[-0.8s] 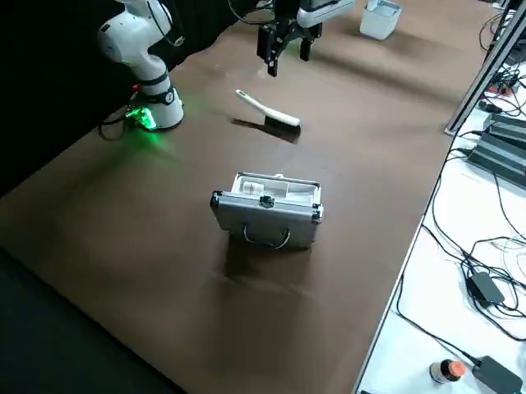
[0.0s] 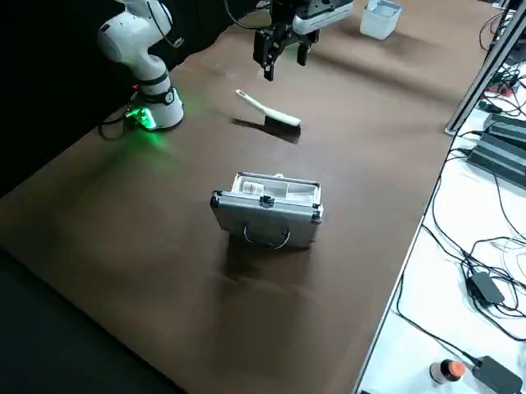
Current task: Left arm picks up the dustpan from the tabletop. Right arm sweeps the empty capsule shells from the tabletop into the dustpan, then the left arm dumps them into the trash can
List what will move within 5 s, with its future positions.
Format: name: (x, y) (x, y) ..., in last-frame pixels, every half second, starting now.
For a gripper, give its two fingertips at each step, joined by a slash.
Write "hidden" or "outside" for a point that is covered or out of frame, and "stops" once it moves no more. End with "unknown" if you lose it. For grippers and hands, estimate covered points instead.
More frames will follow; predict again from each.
robot's right gripper: (271, 77)/(301, 63) (270, 78)/(299, 64) (269, 78)/(299, 65) (269, 79)/(299, 65) (274, 78)/(304, 62) (272, 79)/(303, 63) (268, 81)/(299, 65) (267, 81)/(299, 65) (268, 80)/(300, 64) (279, 77)/(308, 60) (293, 78)/(319, 61)

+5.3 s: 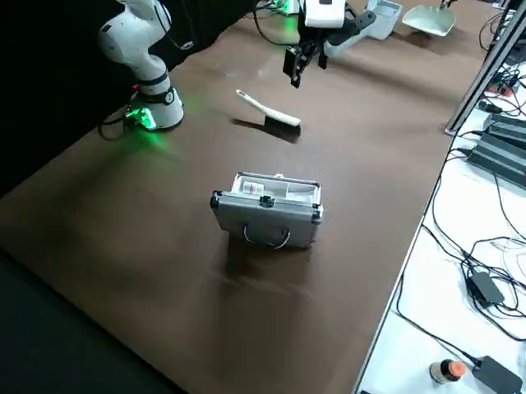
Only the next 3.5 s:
robot's left gripper: (451, 1)/outside (449, 9)/(443, 8) (451, 8)/(445, 6) (451, 4)/(445, 3) (450, 4)/(442, 2) outside outside outside
robot's right gripper: (297, 83)/(321, 66) (298, 93)/(322, 76) (302, 97)/(326, 81) (308, 108)/(332, 92) (319, 101)/(339, 85) (321, 99)/(342, 82) (328, 92)/(347, 75) (331, 76)/(349, 59)

